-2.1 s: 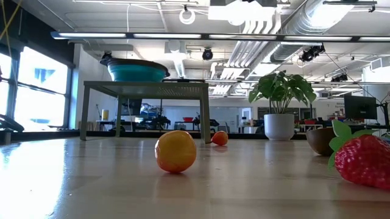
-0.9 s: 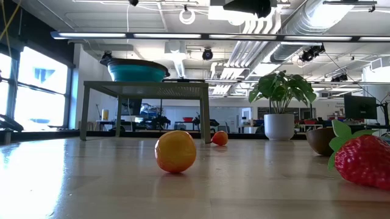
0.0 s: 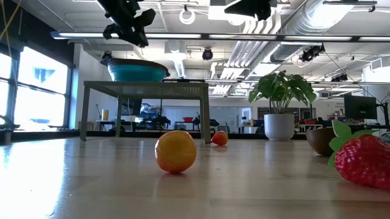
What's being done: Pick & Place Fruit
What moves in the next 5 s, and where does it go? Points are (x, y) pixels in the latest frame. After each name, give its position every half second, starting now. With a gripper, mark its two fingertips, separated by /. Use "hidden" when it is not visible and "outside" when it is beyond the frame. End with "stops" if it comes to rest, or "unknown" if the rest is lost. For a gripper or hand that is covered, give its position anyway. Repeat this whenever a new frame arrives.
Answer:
robot's left gripper: (143, 46)/(147, 45) (151, 61)/(155, 60) (152, 64)/(157, 62) (149, 64)/(158, 61) (153, 58)/(163, 54) (160, 47)/(167, 43) (164, 40)/(169, 35) (166, 39)/(172, 34) (172, 27)/(177, 21) (177, 5)/outside outside

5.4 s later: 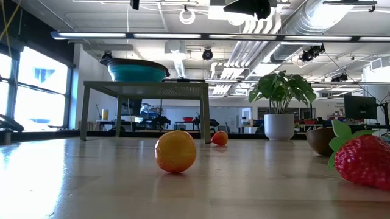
robot's right gripper: outside/(225, 9) outside/(225, 9) outside/(225, 9) (220, 1)/(225, 22) (226, 57)/(230, 70) (225, 116)/(226, 118) (214, 131)/(218, 128) (217, 131)/(218, 131) (217, 140)/(218, 139) stops

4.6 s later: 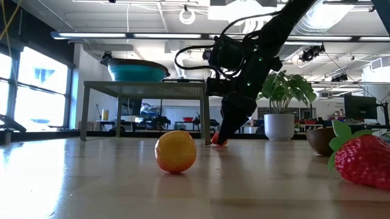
robot's right gripper: (218, 140)/(218, 140) (218, 140)/(218, 140) (221, 142)/(220, 141) (221, 141)/(218, 142) (220, 140)/(219, 142) (214, 136)/(219, 142) (208, 135)/(216, 140) (208, 135)/(215, 140) (208, 136)/(216, 140) (209, 138)/(215, 139) (216, 142)/(220, 142)

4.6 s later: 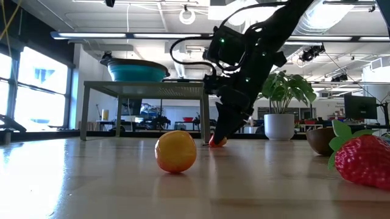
small red-orange fruit: (218, 139) (218, 139) (218, 138) (211, 114) (201, 40) hidden hidden hidden hidden hidden hidden
robot's right gripper: (213, 140)/(218, 140) (216, 143)/(220, 143) (214, 143)/(216, 144) (210, 124)/(211, 128) (193, 44)/(194, 51) outside outside outside outside outside outside

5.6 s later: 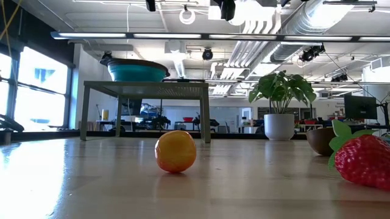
robot's left gripper: outside outside outside outside outside (158, 17)/(158, 17) (145, 42)/(145, 42) (130, 55)/(130, 55) (133, 65)/(133, 65) (134, 61)/(138, 60) (139, 51)/(143, 48)
robot's right gripper: outside outside outside outside outside/(197, 20) (195, 5)/(199, 25) (199, 18)/(206, 33) (204, 27)/(213, 40) stops

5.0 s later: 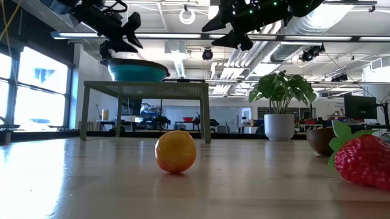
brown kiwi: (324, 141) (324, 141) (324, 141) (324, 141) (324, 141) (324, 141) (324, 141) (324, 141) (324, 141) (305, 121) (280, 96)
robot's left gripper: (139, 51)/(143, 48) (155, 38)/(158, 33) (163, 13)/(167, 6) outside outside outside outside outside outside stops
robot's right gripper: (204, 30)/(213, 42) (200, 21)/(208, 36) (200, 17)/(206, 32) outside/(210, 17) outside/(215, 2) (241, 14)/(247, 37) (279, 65)/(298, 79) (300, 107)/(322, 110) (312, 128)/(330, 131) (312, 141)/(326, 145) (310, 138)/(322, 143)

